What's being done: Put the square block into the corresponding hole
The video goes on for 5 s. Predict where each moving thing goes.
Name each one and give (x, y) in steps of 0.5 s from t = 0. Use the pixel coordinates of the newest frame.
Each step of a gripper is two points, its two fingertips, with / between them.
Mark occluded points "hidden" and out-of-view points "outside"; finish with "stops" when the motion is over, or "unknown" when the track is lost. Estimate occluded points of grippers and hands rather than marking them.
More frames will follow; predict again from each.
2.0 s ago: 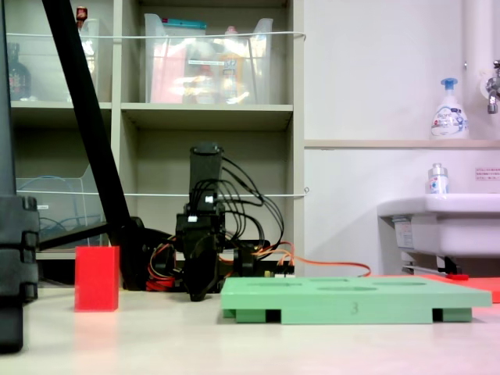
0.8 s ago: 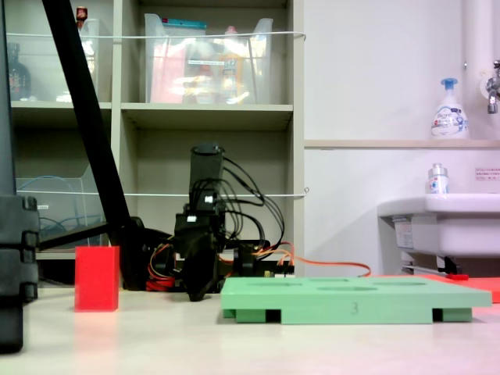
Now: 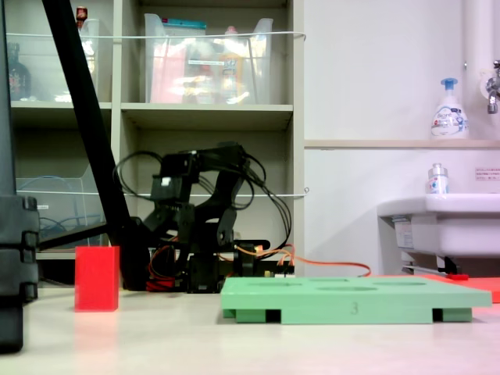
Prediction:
red square block: (97, 279) (97, 279) (97, 279) (99, 278) (119, 273) (180, 253) (240, 234) (295, 221) (325, 236) (329, 241) (333, 245)
gripper: (185, 281)/(184, 280) (164, 224)/(159, 224) (153, 239)/(152, 249) (150, 252)/(149, 270) (149, 267)/(147, 279) (150, 261)/(148, 272) (178, 214)/(194, 209) (258, 219)/(296, 219) (278, 232)/(314, 234) (287, 235)/(323, 237) (287, 240)/(322, 243)

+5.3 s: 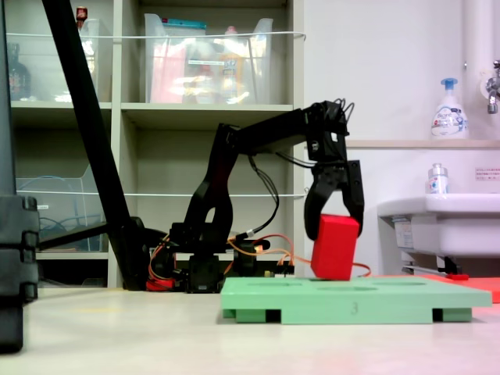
red square block: (335, 248) (334, 246) (332, 248) (332, 251) (332, 252) (331, 252) (323, 248) (323, 245) (333, 248) (332, 249) (335, 240)
gripper: (287, 240)/(323, 243) (286, 236)/(322, 238) (283, 238)/(319, 240) (283, 247)/(319, 251) (284, 251)/(320, 256) (284, 244)/(320, 248) (277, 233)/(314, 234) (278, 244)/(317, 246) (288, 247)/(325, 250) (285, 245)/(322, 249) (285, 238)/(323, 239)

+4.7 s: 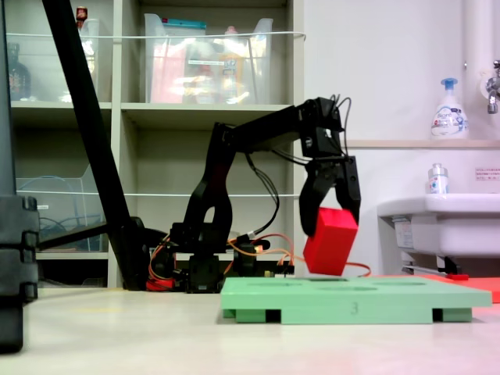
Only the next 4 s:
red square block: (330, 241) (338, 239) (341, 247) (338, 248) (326, 249) (329, 260) (333, 274) (329, 277) (329, 277)
gripper: (284, 237)/(320, 239) (291, 238)/(330, 236) (295, 249)/(334, 247) (283, 253)/(320, 257) (274, 248)/(310, 253) (281, 258)/(317, 261) (289, 265)/(325, 266) (265, 238)/(324, 238) (212, 184)/(243, 145)

